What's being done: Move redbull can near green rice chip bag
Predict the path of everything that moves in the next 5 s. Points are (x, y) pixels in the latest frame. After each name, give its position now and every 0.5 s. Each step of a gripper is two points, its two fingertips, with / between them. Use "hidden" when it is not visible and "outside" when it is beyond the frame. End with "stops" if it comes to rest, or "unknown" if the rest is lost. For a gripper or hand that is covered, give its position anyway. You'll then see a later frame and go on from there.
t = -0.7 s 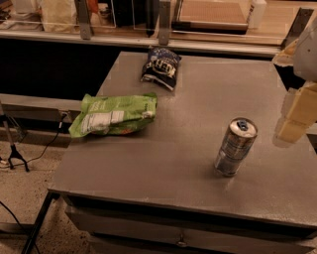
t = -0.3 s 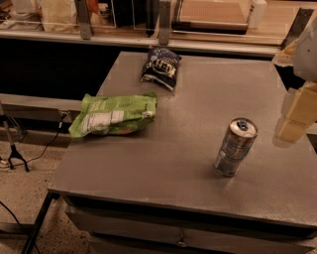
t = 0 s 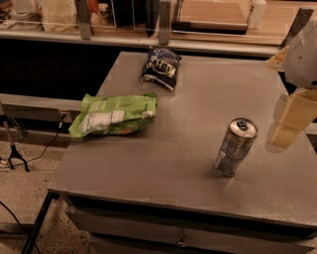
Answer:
silver and blue Red Bull can: (235, 147) (235, 147) (235, 146) (235, 143) (234, 141) (233, 144) (236, 134) (223, 111) (204, 98) (185, 92) (176, 96)
robot gripper with yellow fingers: (274, 148)/(266, 66) (258, 160)/(246, 78) (249, 157)/(237, 88) (243, 146)/(235, 97) (237, 136)/(233, 107) (238, 140)/(233, 110) (243, 132)/(238, 101) (230, 109)/(225, 78) (208, 96)/(203, 66) (186, 89)/(180, 62) (177, 92)/(171, 66)

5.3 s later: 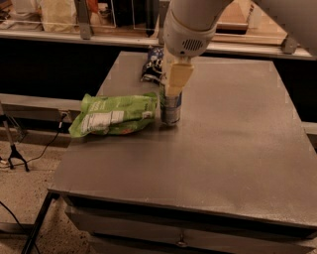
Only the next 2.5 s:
robot gripper with yellow fingers: (172, 95)/(166, 69) (170, 94)/(164, 69) (172, 101)/(164, 55) (179, 106)/(166, 37) (204, 101)/(193, 26) (224, 97)/(216, 20)

